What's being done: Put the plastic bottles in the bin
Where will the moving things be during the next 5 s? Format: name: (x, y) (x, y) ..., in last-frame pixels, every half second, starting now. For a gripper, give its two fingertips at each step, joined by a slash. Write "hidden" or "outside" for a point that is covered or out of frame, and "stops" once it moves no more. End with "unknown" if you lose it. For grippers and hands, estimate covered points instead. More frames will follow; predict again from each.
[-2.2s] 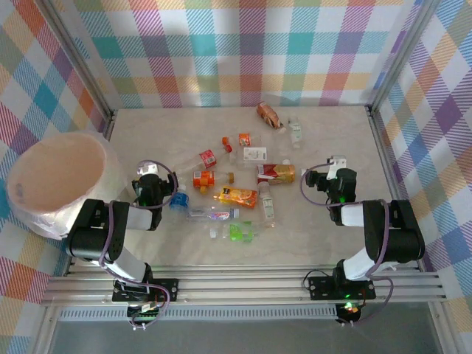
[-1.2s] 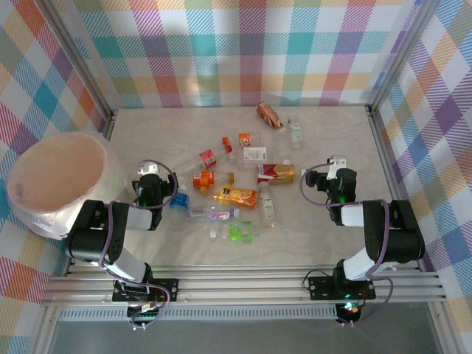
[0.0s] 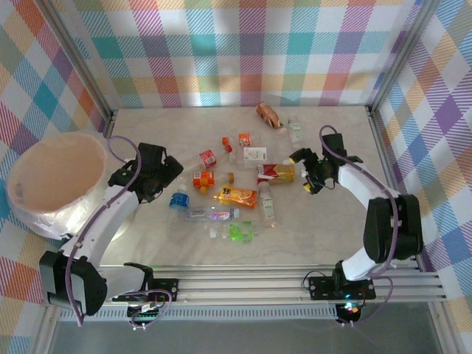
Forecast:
red and gold labelled bottle: (279, 173) (281, 173) (280, 177) (288, 166) (286, 160) (283, 155) (276, 155) (266, 149) (165, 137) (57, 126) (47, 159)
robot's left gripper: (155, 187)/(176, 170) (153, 193)/(174, 175) (159, 190)/(181, 176) (178, 181)/(198, 170) (225, 150)/(245, 156) (247, 145)/(263, 163) (272, 165)/(276, 180) (263, 162)/(270, 174) (171, 130)/(192, 135) (61, 152)/(84, 143) (59, 175)/(77, 162)
robot's right gripper: (293, 160)/(305, 182) (286, 161)/(292, 185) (290, 170)/(294, 187) (299, 161)/(304, 176) (296, 131)/(306, 138) (290, 134)/(301, 135) (277, 139)/(285, 136) (276, 137)/(291, 131) (288, 127)/(308, 131) (285, 131)/(306, 135) (285, 134)/(307, 136)

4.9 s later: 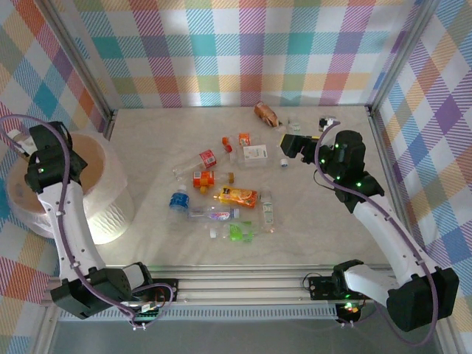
red and gold labelled bottle: (35, 155) (77, 170) (85, 174) hidden hidden hidden hidden hidden hidden hidden hidden
clear unlabelled bottle with white cap: (280, 146) (280, 146) (280, 146) (280, 146) (280, 146) (280, 146) (279, 145) (279, 147) (266, 149) (247, 151) (237, 155)
white bin with plastic liner: (68, 186) (72, 184) (76, 181) stops
robot's left gripper: (50, 176)/(69, 163) (86, 174)/(102, 162) (93, 176)/(109, 161) (88, 171)/(108, 152) (90, 161)/(112, 141) (134, 157)/(152, 144) (142, 159)/(160, 146) (156, 158)/(175, 147) (200, 153)/(216, 147) (231, 147)/(244, 143) (236, 138)/(247, 135)
robot's right gripper: (285, 134)/(307, 136) (284, 134)/(306, 136) (281, 136)/(303, 138) (279, 144)/(301, 147) (275, 163)/(297, 165) (276, 146)/(293, 148) (274, 140)/(291, 142) (277, 142)/(290, 144) (273, 138)/(283, 139) (247, 145)/(253, 143) (237, 146)/(241, 142)

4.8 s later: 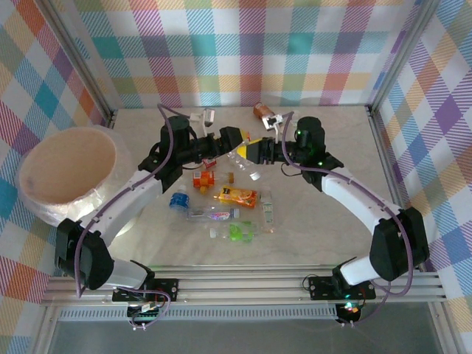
robot's left gripper: (233, 142)/(246, 138) (234, 139)/(243, 134) (171, 140)/(184, 134) (66, 128)/(90, 119) (23, 165)/(44, 154) (26, 179)/(45, 169) (28, 182)/(53, 168) (66, 157)/(96, 138) (163, 135)/(185, 125) (199, 150)/(221, 142) (200, 151)/(222, 143)
robot's right gripper: (239, 147)/(244, 144) (234, 148)/(239, 143) (241, 145)/(255, 132) (247, 141)/(267, 133) (249, 141)/(269, 136) (255, 139)/(277, 134) (261, 139)/(283, 137) (264, 159)/(287, 160) (265, 198)/(287, 199) (263, 212)/(284, 212) (264, 214)/(284, 211)

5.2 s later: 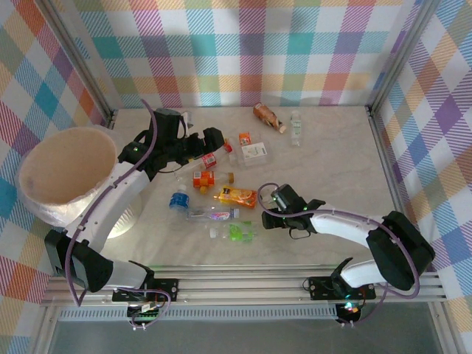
slim clear bottle with white label: (271, 209) (277, 197) (265, 179) (254, 172) (243, 164) (226, 158) (159, 142) (102, 144) (66, 157) (76, 180) (77, 188)
robot's left gripper: (200, 151)/(222, 143) (209, 151)/(229, 144) (238, 161)/(257, 158) (246, 168)/(265, 165) (246, 161)/(258, 159) (230, 163)/(244, 160) (160, 139)/(178, 136) (75, 133)/(95, 124) (45, 164)/(62, 152) (66, 180)/(86, 164) (59, 165)/(86, 142)
robot's right gripper: (268, 217)/(286, 214) (274, 208)/(288, 206) (257, 186)/(271, 183) (245, 179)/(257, 174) (240, 174)/(253, 169) (233, 179)/(254, 166) (242, 159)/(267, 150) (242, 156)/(268, 147) (245, 156)/(271, 147) stops

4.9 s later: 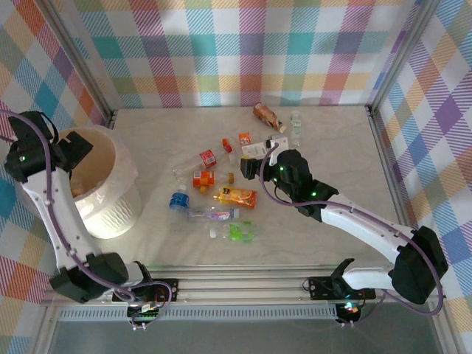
square clear bottle with white label: (252, 153) (252, 153) (252, 153) (252, 153) (251, 155) (254, 161) (257, 166) (258, 170) (255, 172) (249, 167) (238, 152)
robot's left gripper: (57, 173)/(83, 150) (131, 143)/(154, 129) (164, 140)/(185, 133) (160, 148)/(181, 140) (156, 152)/(178, 144) (156, 156)/(178, 147) (150, 163)/(173, 154) (147, 167)/(172, 158) (147, 167)/(171, 158) (149, 170)/(173, 161) (174, 159)/(191, 155)
robot's right gripper: (246, 155)/(272, 149) (250, 152)/(275, 146) (255, 139)/(278, 143) (247, 137)/(269, 133) (247, 145)/(268, 141) (260, 162)/(283, 158) (267, 172)/(273, 151) (271, 179)/(272, 158) (270, 187)/(271, 168) (264, 181)/(266, 162) (252, 154)/(264, 137)

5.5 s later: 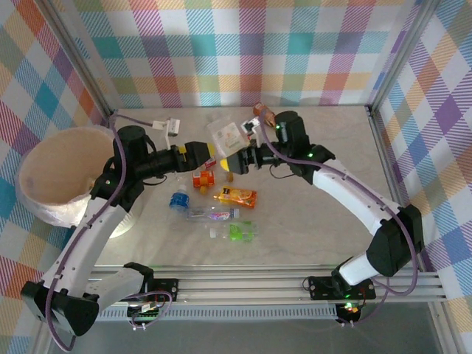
square clear bottle with white label: (228, 138) (212, 139) (195, 140) (125, 130) hidden hidden (77, 186) (77, 191) stops
robot's left gripper: (200, 152)/(214, 152) (199, 139)/(213, 137) (199, 137)/(208, 135) (140, 129)/(156, 126) (37, 142)/(59, 133) (37, 173)/(56, 165) (53, 173)/(75, 163) (63, 164)/(93, 145) (153, 137)/(173, 125) (197, 156)/(217, 146) (200, 155)/(219, 145)
robot's right gripper: (223, 159)/(234, 150) (200, 166)/(208, 156) (196, 168)/(204, 155) (207, 156)/(224, 139) (216, 152)/(238, 136) (221, 152)/(244, 137) (224, 150)/(247, 137) (230, 143)/(256, 135) (256, 138)/(282, 136) (285, 143)/(309, 144) (287, 132)/(310, 133)

